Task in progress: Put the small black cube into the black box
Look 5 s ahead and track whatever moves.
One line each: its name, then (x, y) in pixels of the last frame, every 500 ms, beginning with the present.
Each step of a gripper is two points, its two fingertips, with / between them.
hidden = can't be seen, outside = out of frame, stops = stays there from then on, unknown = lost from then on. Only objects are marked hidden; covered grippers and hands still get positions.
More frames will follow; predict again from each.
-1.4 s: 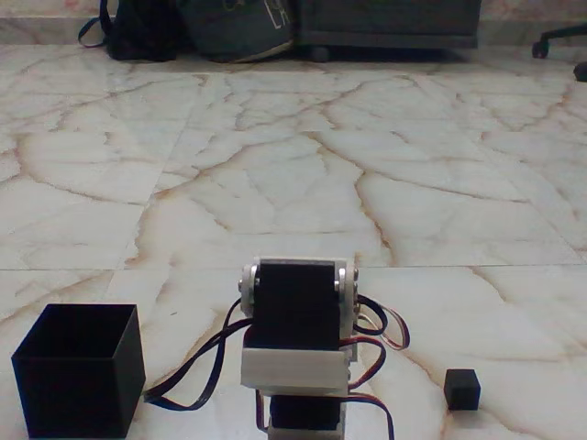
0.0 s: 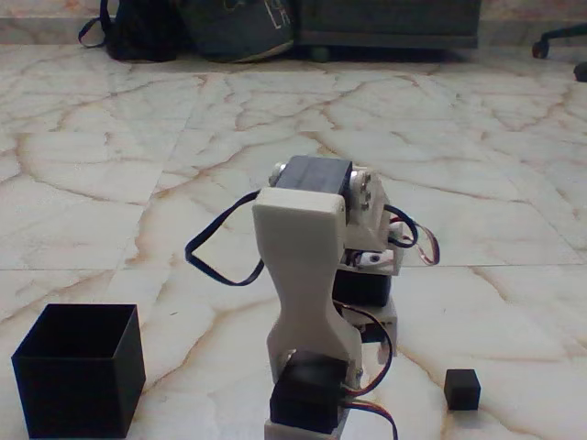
small black cube: (462, 390) (462, 390) (460, 387) (456, 383) (423, 346) (312, 286) (173, 273) (83, 297) hidden hidden hidden
gripper: (365, 375)/(366, 383) (433, 354)/(433, 363) (482, 383)/(483, 392) (482, 398)/(482, 403) (435, 350)/(435, 353) (317, 292)/(317, 295) (176, 279)/(176, 283) (65, 309)/(65, 313) (90, 314)/(89, 321) (251, 321)/(251, 328) (331, 405)/(331, 415)

